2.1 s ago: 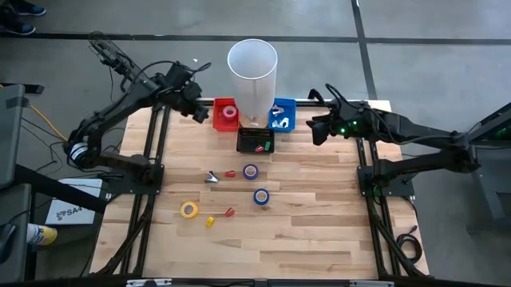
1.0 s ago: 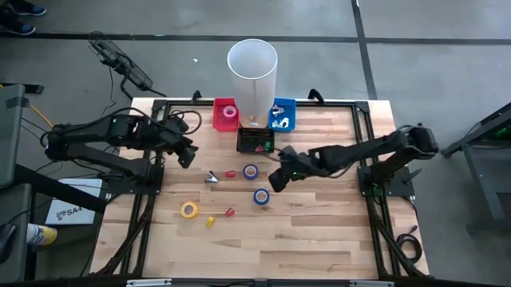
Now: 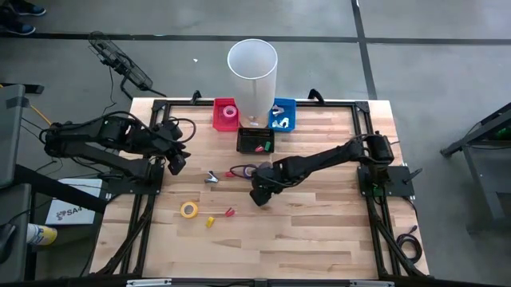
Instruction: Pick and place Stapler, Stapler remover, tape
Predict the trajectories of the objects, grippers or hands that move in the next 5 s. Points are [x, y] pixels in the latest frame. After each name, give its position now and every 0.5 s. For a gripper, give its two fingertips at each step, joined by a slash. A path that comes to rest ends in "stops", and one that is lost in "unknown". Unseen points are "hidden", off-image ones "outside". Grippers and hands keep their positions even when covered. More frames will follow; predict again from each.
blue tape roll: hidden hidden hidden hidden hidden [247, 166] [247, 145] [248, 142] [246, 137] stops
robot's left gripper: [185, 146]/[190, 153] [183, 146]/[187, 152] [182, 145]/[186, 152] [182, 145]/[186, 152] [186, 144]/[190, 150] [201, 136]/[204, 144] [226, 137]/[229, 145] [242, 141]/[245, 149] [247, 140]/[249, 148] [251, 140]/[252, 148] [254, 144]/[254, 147]
robot's right gripper: [264, 194]/[272, 188] [264, 195]/[274, 190] [270, 194]/[276, 191] [272, 194]/[274, 193] [263, 183]/[264, 182] [250, 159]/[251, 157] [248, 140]/[248, 138] [250, 136]/[250, 134] [246, 132]/[246, 130] [245, 127]/[246, 125] [246, 127]/[246, 125]

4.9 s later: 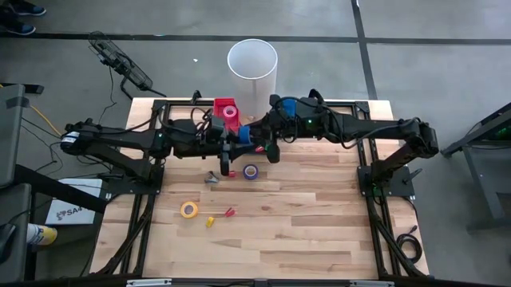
blue tape roll: [245, 135] [244, 136] [242, 136] [231, 129] [216, 114] [212, 103] [219, 108] [224, 114] stops
robot's left gripper: [254, 142]/[255, 147] [254, 145]/[254, 147] [252, 144]/[253, 145] [239, 132]/[240, 134] [223, 118]/[224, 119] [215, 101]/[216, 102] [223, 113]/[224, 114] [227, 119]/[228, 121] [227, 119]/[228, 120] stops
robot's right gripper: [246, 127]/[246, 125] [245, 128]/[246, 125] [248, 129]/[250, 118] [260, 117]/[264, 106] [271, 115]/[275, 105] [280, 107]/[286, 99] [284, 103]/[290, 96] [284, 102]/[291, 95] stops

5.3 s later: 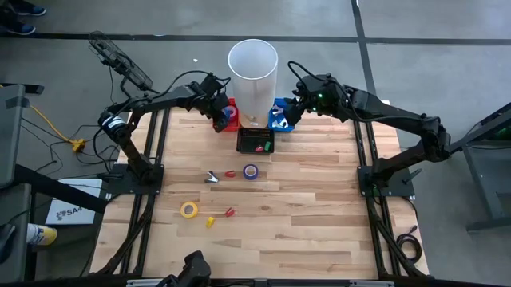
purple tape roll: [251, 171] [251, 171] [251, 171] [251, 171] [251, 171] [251, 171] hidden hidden hidden hidden [239, 159]
robot's left gripper: [226, 117]/[228, 121] [222, 115]/[226, 123] [214, 114]/[217, 121] [203, 108]/[209, 113] [190, 109]/[197, 114] [190, 111]/[197, 116] [190, 111]/[197, 116] [190, 111]/[196, 116] [190, 111]/[196, 116] [189, 113]/[196, 118] [206, 119]/[210, 124]
robot's right gripper: [285, 99]/[293, 92] [285, 100]/[292, 93] [284, 110]/[290, 102] [282, 128]/[284, 118] [273, 152]/[272, 141] [260, 175]/[258, 162] [252, 185]/[250, 173] [252, 186]/[251, 175] [255, 179]/[254, 173] [255, 181]/[255, 180] [240, 168]/[240, 166]

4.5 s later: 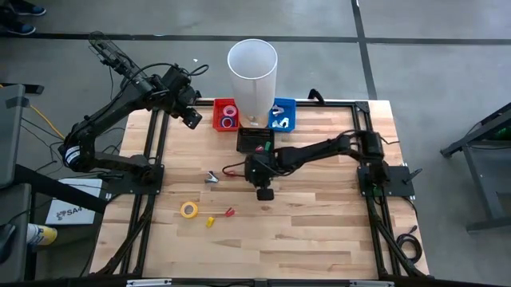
purple tape roll: hidden [239, 159] [232, 133] [231, 126] [232, 122] [232, 118] [231, 117] [231, 116] [230, 114] [225, 113] [217, 114]
robot's left gripper: [189, 113]/[196, 118] [206, 119]/[210, 124] [219, 115]/[219, 124] [222, 111]/[222, 122] [222, 107]/[221, 119] [222, 107]/[220, 119] [230, 102]/[230, 114] [231, 99]/[232, 106] [231, 102]/[232, 104] [223, 101]/[224, 103] [212, 105]/[213, 107]
robot's right gripper: [255, 181]/[255, 180] [240, 168]/[240, 166] [233, 141]/[233, 139] [233, 134]/[233, 132] [236, 131]/[235, 129] [235, 127]/[234, 125] [233, 125]/[233, 123] [233, 125]/[233, 123] [233, 130]/[232, 122] [247, 129]/[247, 119] [269, 134]/[270, 124]

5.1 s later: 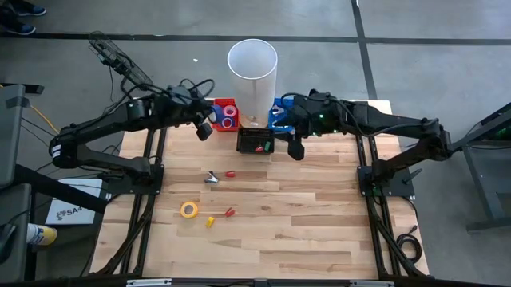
purple tape roll: [215, 114] [215, 111] [217, 105] [221, 103] [224, 104] stops
robot's left gripper: [211, 106]/[212, 108] [208, 108]/[209, 109] [210, 100]/[212, 101] [216, 100]/[218, 101] [218, 99]/[219, 100] [219, 104]/[221, 104] [219, 104]/[224, 106] [219, 96]/[227, 101] [211, 100]/[219, 106] [196, 110]/[202, 117] [201, 137]/[202, 147]
robot's right gripper: [273, 136]/[274, 126] [287, 132]/[289, 123] [290, 126]/[293, 118] [292, 120]/[296, 113] [293, 117]/[298, 110] [293, 116]/[299, 109] [293, 116]/[299, 109] [292, 118]/[298, 111] [296, 122]/[301, 115] [296, 129]/[300, 122] [297, 144]/[300, 136]

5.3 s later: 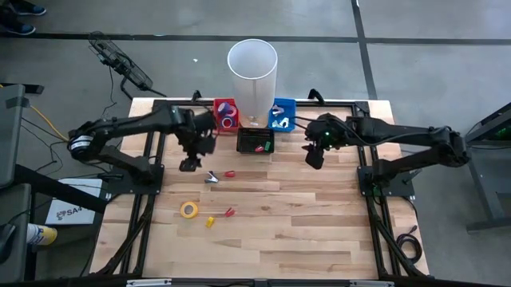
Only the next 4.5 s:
robot's left gripper: [204, 155]/[201, 166] [214, 166]/[205, 182] [217, 168]/[209, 184] [215, 170]/[207, 185] [214, 169]/[206, 184] [212, 171]/[207, 181] [211, 174]/[208, 178] [211, 174]/[209, 178] [217, 171]/[216, 175] [248, 154]/[247, 160]
robot's right gripper: [302, 147]/[305, 140] [305, 150]/[307, 143] [304, 152]/[307, 144] [304, 152]/[306, 145] [304, 152]/[306, 144] [304, 151]/[306, 144] [304, 151]/[306, 144] [304, 151]/[306, 144] [304, 152]/[306, 145] [293, 151]/[294, 143]

